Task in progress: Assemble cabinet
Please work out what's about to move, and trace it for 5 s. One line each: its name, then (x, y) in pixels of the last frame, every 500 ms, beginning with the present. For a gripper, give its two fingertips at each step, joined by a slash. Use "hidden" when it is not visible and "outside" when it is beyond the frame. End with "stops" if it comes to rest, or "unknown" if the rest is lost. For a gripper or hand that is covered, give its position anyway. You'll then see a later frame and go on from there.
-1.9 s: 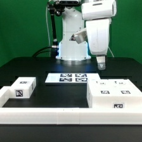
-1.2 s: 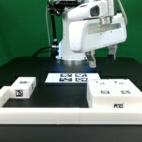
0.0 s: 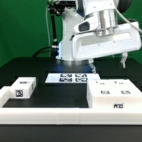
white two-door cabinet body: (114, 98) (114, 98) (114, 98) (114, 98) (114, 98) (114, 98) (113, 97) (113, 97) (113, 95) (111, 93) (109, 86)
gripper: (98, 73)/(119, 69) (91, 73)/(113, 70) (84, 74)/(106, 71) (91, 82)/(112, 78) (93, 87)/(115, 83) (94, 90)/(116, 85) (102, 88)/(109, 87) (102, 88)/(109, 87) (101, 83)/(108, 82) (99, 76)/(106, 75) (98, 62)/(106, 61)

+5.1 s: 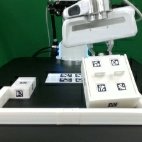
white two-door cabinet body: (109, 85) (111, 85) (109, 86) (101, 87) (98, 89) stops
gripper: (98, 59)/(105, 57) (100, 60)/(107, 58) (99, 59)/(107, 58) (101, 46)/(109, 45) (101, 47)/(109, 45) (88, 52)/(110, 49) (85, 56)/(107, 52) (80, 65)/(101, 62) (77, 66)/(97, 64) (79, 74)/(98, 71) (82, 83)/(100, 80)

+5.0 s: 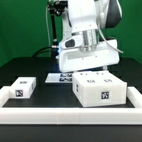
white two-door cabinet body: (98, 89) (98, 89) (97, 89) (99, 87) (103, 88) (105, 90) stops
gripper: (82, 83)/(100, 80) (83, 84)/(98, 82) (84, 84)/(97, 82) (86, 82)/(98, 79) (90, 68)/(103, 65) (93, 66)/(105, 64) (91, 65)/(111, 63) (89, 68)/(109, 66) (97, 71)/(117, 69) (97, 82)/(117, 80) (95, 86)/(114, 84)

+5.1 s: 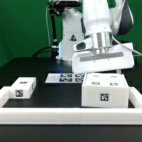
white two-door cabinet body: (105, 90) (103, 90) (103, 88) (106, 82) (109, 77) (110, 73) (109, 69) (110, 68) (111, 67) (111, 73) (114, 78)
gripper: (95, 86)/(115, 84) (101, 85)/(109, 84) (100, 77)/(106, 76) (101, 66)/(107, 65) (105, 53)/(111, 52) (104, 54)/(110, 53) (100, 44)/(107, 42) (100, 38)/(108, 36) (102, 41)/(109, 39) (105, 43)/(113, 41) (107, 48)/(115, 46)

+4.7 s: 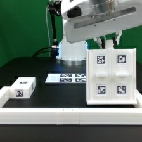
white two-door cabinet body: (111, 76) (115, 79) (112, 84) (110, 85) stops
gripper: (106, 46)/(113, 44) (110, 50)/(118, 48) (110, 51)/(118, 49) (102, 53)/(126, 47) (98, 49)/(122, 43) (98, 50)/(122, 43) (88, 47)/(110, 42) (83, 48)/(105, 43) (58, 56)/(79, 51) (52, 57)/(73, 54) (35, 62)/(56, 58)

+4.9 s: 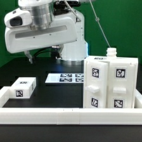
white rectangular cabinet top block: (23, 87) (23, 87) (23, 87) (23, 87) (23, 87) (24, 88) (28, 81) (32, 74) (37, 70) (47, 60) (58, 46)
gripper: (34, 62)/(55, 57) (31, 65)/(52, 61) (12, 74)/(34, 70) (10, 78)/(31, 76) (12, 82)/(32, 80) (14, 88)/(35, 87) (15, 89)/(33, 88) (16, 88)/(33, 87) (30, 71)/(48, 69) (36, 63)/(55, 62) (48, 48)/(69, 48)

